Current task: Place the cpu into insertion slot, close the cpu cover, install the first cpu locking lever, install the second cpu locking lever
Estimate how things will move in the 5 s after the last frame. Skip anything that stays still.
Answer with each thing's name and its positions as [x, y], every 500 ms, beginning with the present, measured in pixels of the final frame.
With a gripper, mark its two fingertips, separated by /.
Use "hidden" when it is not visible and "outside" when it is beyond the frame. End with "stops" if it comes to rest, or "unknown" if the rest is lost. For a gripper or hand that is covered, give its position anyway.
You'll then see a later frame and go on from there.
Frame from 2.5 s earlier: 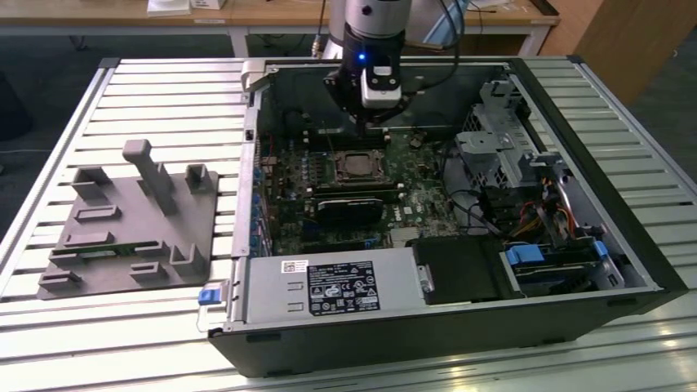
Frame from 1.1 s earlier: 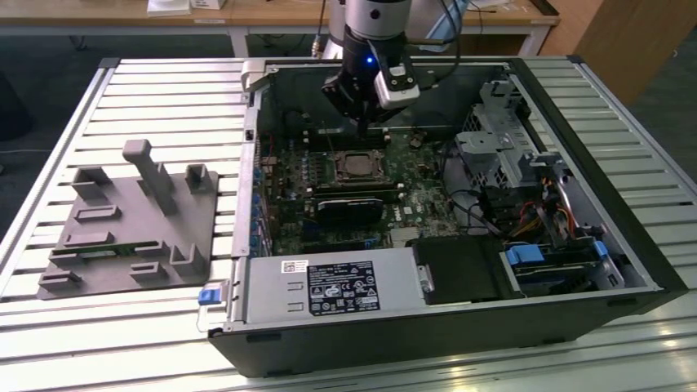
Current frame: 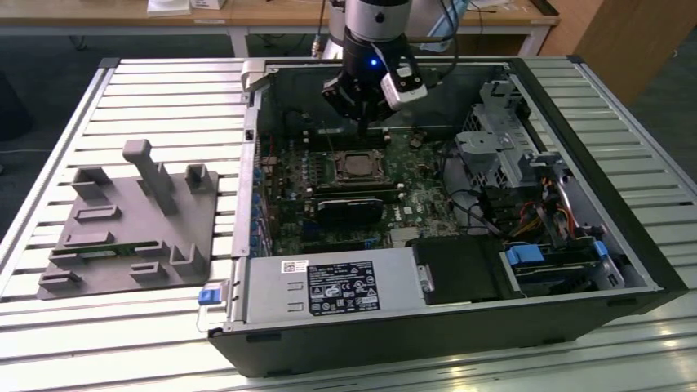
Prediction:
gripper: [361, 141]/[360, 141] [358, 141]/[358, 141] [352, 142]/[352, 142] [343, 142]/[343, 142] [339, 142]/[339, 142] [334, 143]/[334, 143] [330, 144]/[330, 144] [326, 144]/[326, 144] [321, 145]/[321, 145] stops

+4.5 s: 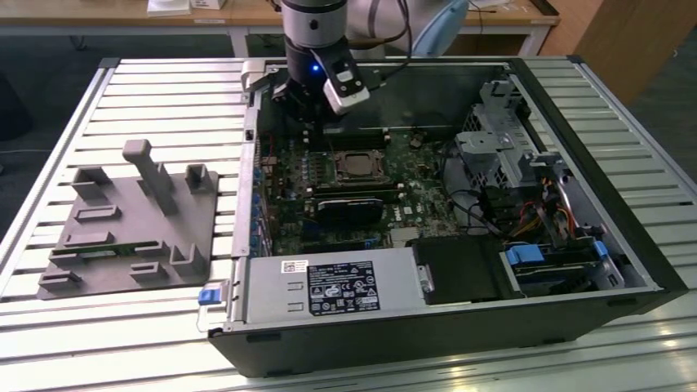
first metal CPU locking lever: [330, 140] [330, 140] [330, 140] [330, 140] [331, 140] [336, 139] [344, 141] [352, 144] stops
gripper: [320, 144]/[319, 144] [318, 141]/[317, 141] [317, 137]/[317, 137] [319, 137]/[318, 137] [323, 137]/[322, 137] [332, 137]/[331, 137] [343, 136]/[343, 136] stops

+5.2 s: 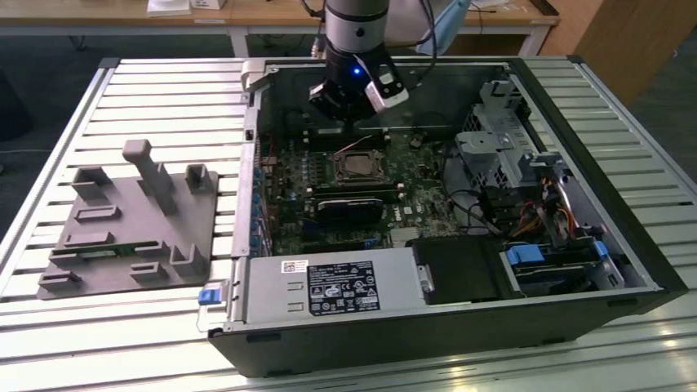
gripper: [348, 139]/[347, 139] [349, 140]/[348, 140] [350, 142]/[349, 142] [351, 143]/[351, 143] [354, 143]/[354, 143] [355, 144]/[355, 144] [357, 145]/[356, 145] [358, 146]/[358, 146] [362, 147]/[361, 147] stops

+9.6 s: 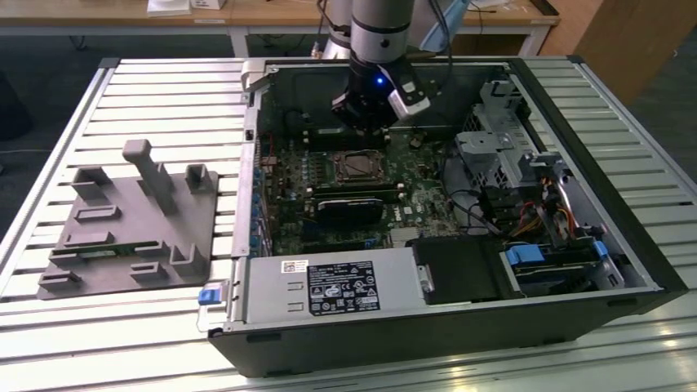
gripper: [366, 148]/[366, 148] [366, 149]/[366, 149] [367, 152]/[366, 152] [367, 154]/[367, 154] [368, 158]/[368, 158] [369, 156]/[368, 156] [369, 150]/[369, 150] [370, 152]/[369, 152] [371, 157]/[370, 157] [370, 162]/[369, 162] [370, 166]/[369, 166]

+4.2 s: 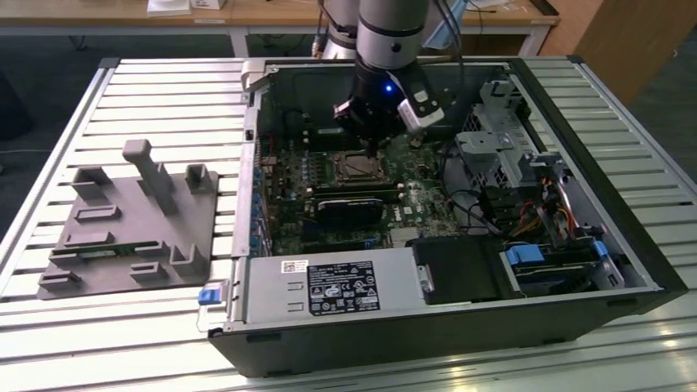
gripper: [370, 159]/[370, 159] [370, 164]/[369, 164] [370, 168]/[369, 168] [369, 171]/[369, 171] [369, 174]/[368, 174] [361, 177]/[361, 177] [359, 178]/[359, 178] [357, 179]/[356, 179] [354, 181]/[353, 181] stops

